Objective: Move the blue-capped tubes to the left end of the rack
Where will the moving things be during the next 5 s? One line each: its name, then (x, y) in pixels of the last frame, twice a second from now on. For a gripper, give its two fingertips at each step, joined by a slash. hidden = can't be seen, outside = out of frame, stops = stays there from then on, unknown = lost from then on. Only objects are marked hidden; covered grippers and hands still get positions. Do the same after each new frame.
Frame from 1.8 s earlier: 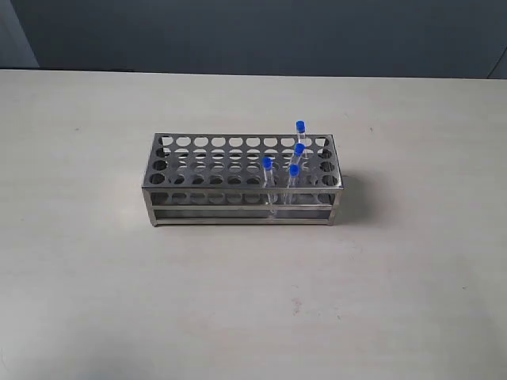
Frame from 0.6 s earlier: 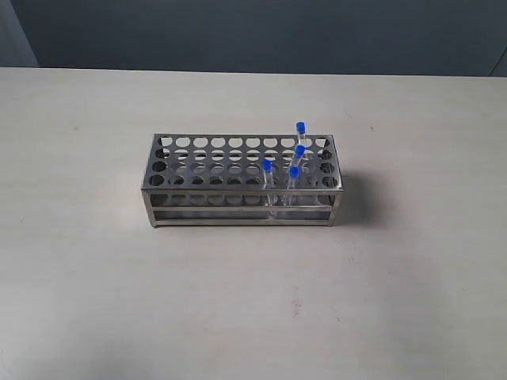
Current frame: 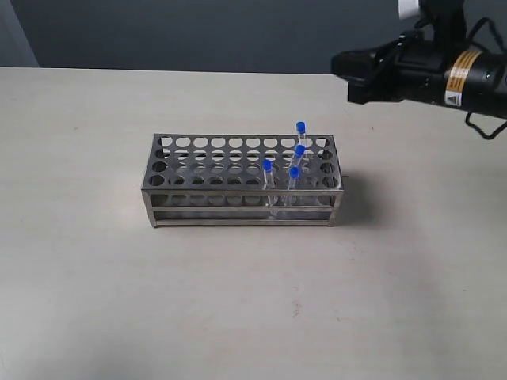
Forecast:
blue-capped test tube: (303, 147) (303, 147) (303, 147) (302, 146) (306, 109) (238, 68) (166, 87) (153, 111) (160, 125) (164, 140) (164, 148)
robot's right gripper: (332, 62)/(340, 58) (281, 127)/(300, 109) (287, 131)/(307, 114) (295, 127)/(301, 122) (298, 95)/(304, 90) (209, 35)/(215, 27) (133, 59)/(140, 53) (131, 85)/(138, 79) (140, 99)/(147, 93) (130, 113)/(144, 100) (159, 68)/(176, 54)

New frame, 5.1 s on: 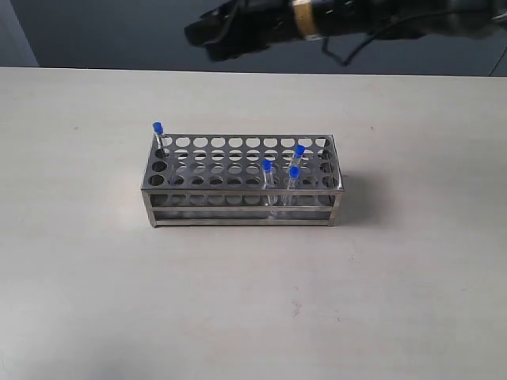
blue-capped test tube: (293, 167) (293, 167) (292, 168) (293, 157) (284, 132) (220, 93) (170, 118) (163, 140) (163, 148) (163, 152) (163, 154)
robot's right gripper: (192, 35)/(208, 21) (291, 134)/(310, 121) (277, 155)/(294, 145) (278, 154)/(284, 150) (286, 109)/(292, 104) (220, 51)/(227, 45) (146, 105)/(152, 99) (146, 121)/(152, 115) (144, 133)/(150, 126) (142, 134)/(147, 127) (132, 127)/(137, 120)

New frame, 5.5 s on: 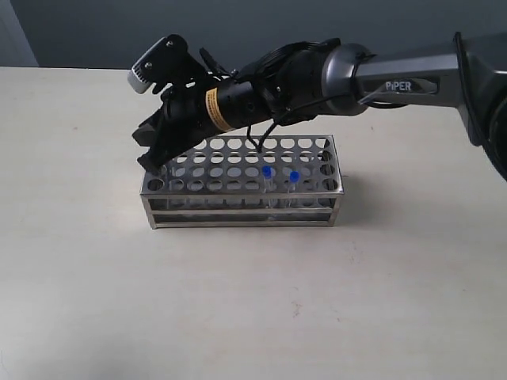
blue-capped test tube: (162, 157) (164, 164) (165, 169) stops
blue-capped test tube: (291, 187) (291, 187) (291, 187) (291, 187) (291, 187) (291, 187) (291, 187) (297, 170) (240, 130) (177, 103) (154, 142)
robot's right gripper: (134, 144)/(139, 138) (123, 158)/(134, 143) (111, 130)/(124, 114) (236, 71)/(247, 63) (307, 152)/(319, 141) (284, 177)/(310, 154) (278, 179)/(299, 162) (287, 164)/(294, 159) (292, 76)/(301, 69) (140, 104)/(146, 95) (135, 126)/(141, 118)

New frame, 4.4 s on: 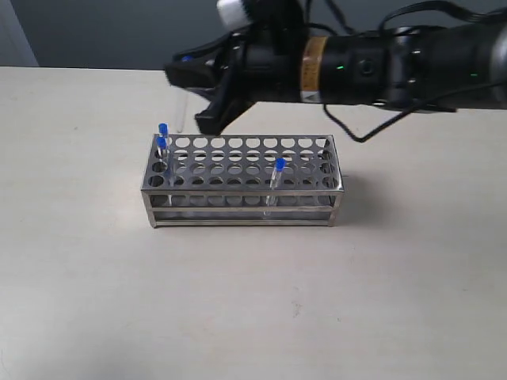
blue-capped test tube: (182, 94) (154, 140) (157, 151) (159, 162) (161, 173) (162, 177) stops
blue-capped test tube: (274, 186) (274, 186) (274, 186) (274, 186) (274, 186) (274, 186) (274, 183) (272, 154) (219, 120) (154, 147) (152, 159)
robot's right gripper: (164, 76)/(171, 67) (136, 125)/(142, 116) (138, 136)/(144, 128) (135, 153)/(148, 133) (210, 76)/(225, 59) (263, 141)/(285, 124) (259, 172)/(280, 159) (270, 140)/(278, 135) (181, 83)/(189, 74) (136, 142)/(143, 133) (132, 146)/(138, 137)

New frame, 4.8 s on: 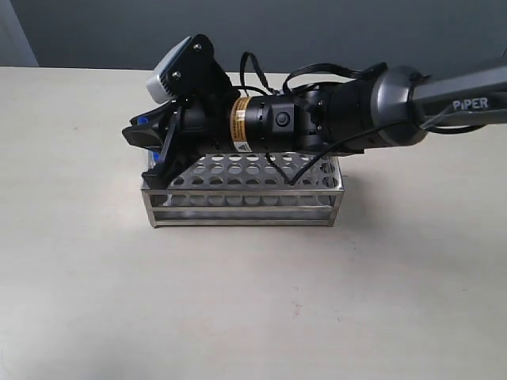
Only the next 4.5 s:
blue-capped test tube: (151, 151) (153, 171) (155, 182) stops
robot's right gripper: (128, 135)/(134, 127) (135, 156)/(142, 147) (147, 96)/(149, 94) outside outside outside outside outside stops

